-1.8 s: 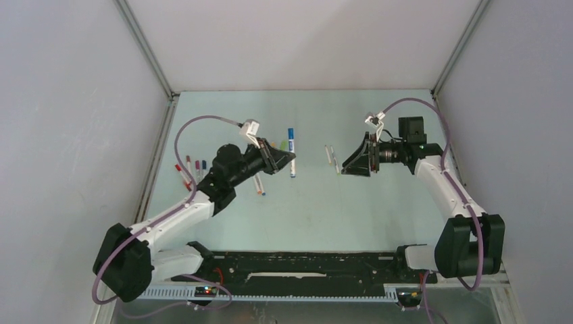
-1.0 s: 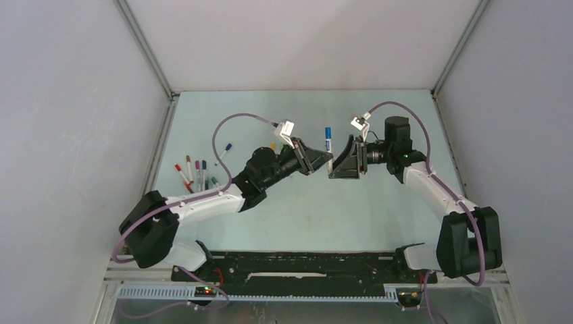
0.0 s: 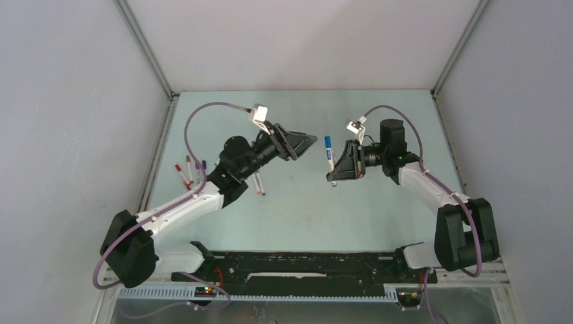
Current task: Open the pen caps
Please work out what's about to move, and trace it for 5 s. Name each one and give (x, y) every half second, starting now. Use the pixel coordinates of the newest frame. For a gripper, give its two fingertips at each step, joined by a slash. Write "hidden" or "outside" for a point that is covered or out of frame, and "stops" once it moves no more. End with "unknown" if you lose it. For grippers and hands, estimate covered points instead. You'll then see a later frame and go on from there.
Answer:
thick white marker body with blue label: (331, 164) (330, 167) (330, 167) (330, 167) (330, 167) (323, 168) (327, 165) (344, 156) (345, 158) (345, 161) (345, 164)
robot's left gripper: (308, 135)/(317, 138) (317, 146)/(325, 148) (326, 143)/(330, 144) (332, 141)/(334, 142) (334, 145)/(335, 145) (321, 133)/(322, 134) (259, 77)/(260, 77) (259, 140)/(261, 140) (263, 160)/(264, 159) (266, 161)/(267, 161) (267, 162)/(269, 162)
robot's right gripper: (327, 177)/(326, 177) (327, 182)/(326, 181) (326, 183)/(326, 182) (326, 182)/(326, 181) (326, 182)/(326, 181) (320, 174)/(320, 173) (319, 181)/(319, 181) (342, 168)/(344, 168) (351, 171)/(352, 171) stops

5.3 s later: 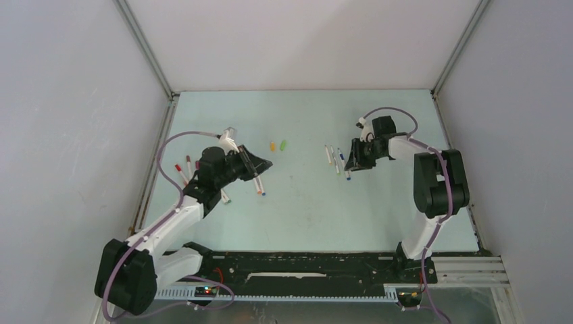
wide dark blue pen cap: hidden hidden (290, 148) (291, 145) (292, 148) (295, 149) (305, 144) (310, 142) stops
robot's left gripper: (269, 164)/(271, 163) (284, 156)/(285, 155) (288, 149)/(290, 149) (291, 145)/(293, 145) (291, 148)/(294, 148) (289, 149)/(294, 149) (279, 139)/(285, 139) (223, 155)/(248, 151) (205, 160)/(232, 157) stops
robot's right gripper: (346, 169)/(351, 169) (346, 161)/(351, 160) (349, 161)/(354, 159) (350, 161)/(355, 159) (351, 161)/(355, 159) (351, 161)/(355, 160) (353, 163)/(357, 161) (349, 163)/(354, 159) (313, 138)/(321, 135) (308, 137)/(316, 134) (306, 144)/(314, 141)

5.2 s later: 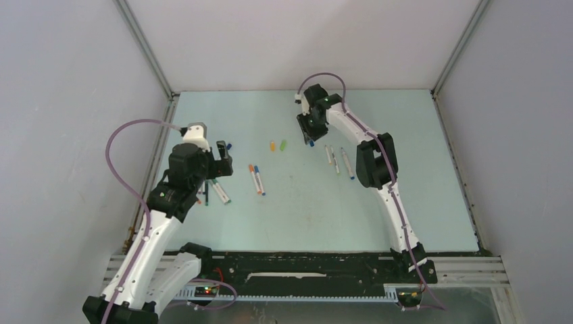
wide dark blue pen cap: (311, 142) hidden hidden hidden (291, 148) stops
robot's left gripper: (203, 160)/(230, 158) (204, 160)/(231, 158) (205, 160)/(231, 158) (204, 160)/(231, 158) (204, 160)/(230, 158) (204, 160)/(230, 158) (204, 160)/(230, 158) (205, 160)/(231, 158) (209, 161)/(234, 157) (227, 180)/(246, 170) (234, 178)/(254, 169)
robot's right gripper: (307, 143)/(313, 140) (309, 145)/(310, 144) (295, 150)/(297, 150) (289, 146)/(291, 145) (290, 148)/(292, 148) (288, 148)/(293, 147) (287, 150)/(295, 148) (288, 154)/(298, 148) (332, 161)/(342, 144) (364, 166)/(379, 152) (367, 163)/(382, 149)

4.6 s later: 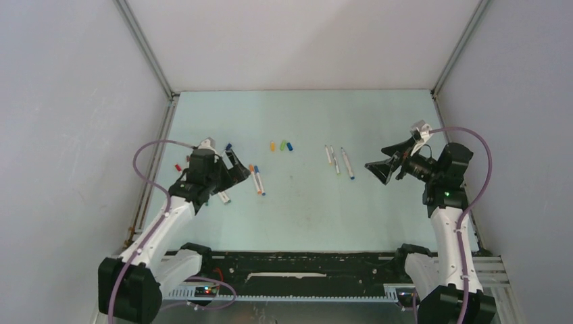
slim white marker body with blue end: (261, 182) (261, 182) (261, 182) (261, 182) (261, 182) (261, 182) (262, 181) (266, 180) (287, 176) (310, 175) (321, 175)
slim blue pen cap: (257, 169) (257, 169) hidden hidden hidden hidden hidden hidden (294, 159) (308, 159) (318, 158)
robot's left gripper: (229, 182)/(248, 172) (236, 175)/(254, 167) (248, 171)/(262, 167) (256, 169)/(264, 167) (257, 175)/(265, 173) (257, 178)/(264, 176) (261, 177)/(263, 176) (264, 174)/(265, 173) (284, 173)/(285, 173) (312, 166)/(312, 165) (321, 168)/(321, 168)
robot's right gripper: (366, 163)/(380, 149) (367, 162)/(382, 149) (367, 163)/(382, 150) (368, 163)/(382, 151) (368, 163)/(383, 151) (369, 163)/(383, 151) (370, 162)/(385, 151) (364, 166)/(377, 153) (336, 183)/(344, 171) (321, 182)/(328, 176) (318, 183)/(322, 181)

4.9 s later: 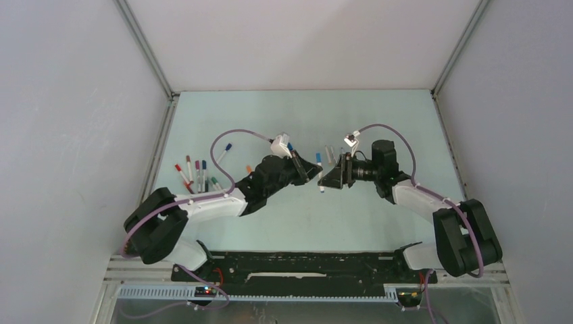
slim white marker body with blue end: (321, 175) (322, 175) (324, 176) (326, 179) (326, 181) (325, 181) (325, 182) (323, 176) (328, 167) (342, 162) (356, 156)
robot's left gripper: (320, 168)/(321, 168) (322, 168)/(323, 168) (306, 159)/(319, 158) (314, 159)/(322, 161) (318, 163)/(323, 163) (322, 159)/(325, 160) (323, 162)/(325, 162) (321, 159)/(321, 159) (315, 145)/(315, 145) (267, 87)/(267, 86) (266, 121)/(266, 121)
robot's right gripper: (318, 182)/(322, 180) (318, 183)/(318, 183) (322, 185)/(322, 185) (323, 189)/(323, 188) (322, 189)/(322, 189) (321, 190)/(321, 190) (322, 190)/(322, 190) (321, 188)/(321, 188) (316, 175)/(316, 175) (317, 195)/(317, 194) (354, 163)/(354, 163)

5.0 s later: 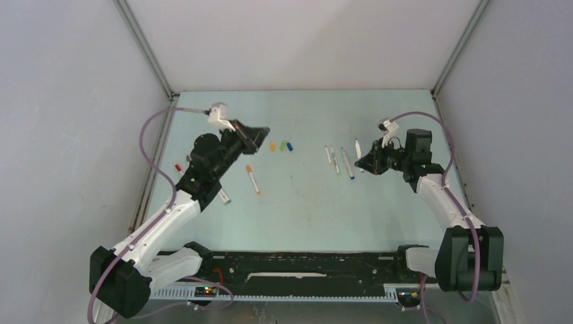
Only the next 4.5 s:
robot's left gripper: (267, 128)/(267, 128) (270, 167)/(270, 167) (272, 170)/(272, 170) (276, 171)/(276, 171) (283, 173)/(283, 173) (295, 154)/(296, 154) (302, 146)/(303, 146) (299, 148)/(301, 148) (298, 150)/(301, 150) (298, 140)/(303, 138)
robot's right gripper: (356, 163)/(357, 162) (362, 162)/(362, 162) (359, 169)/(360, 169) (357, 171)/(361, 170) (357, 165)/(363, 164) (359, 158)/(365, 155) (360, 156)/(366, 154) stops

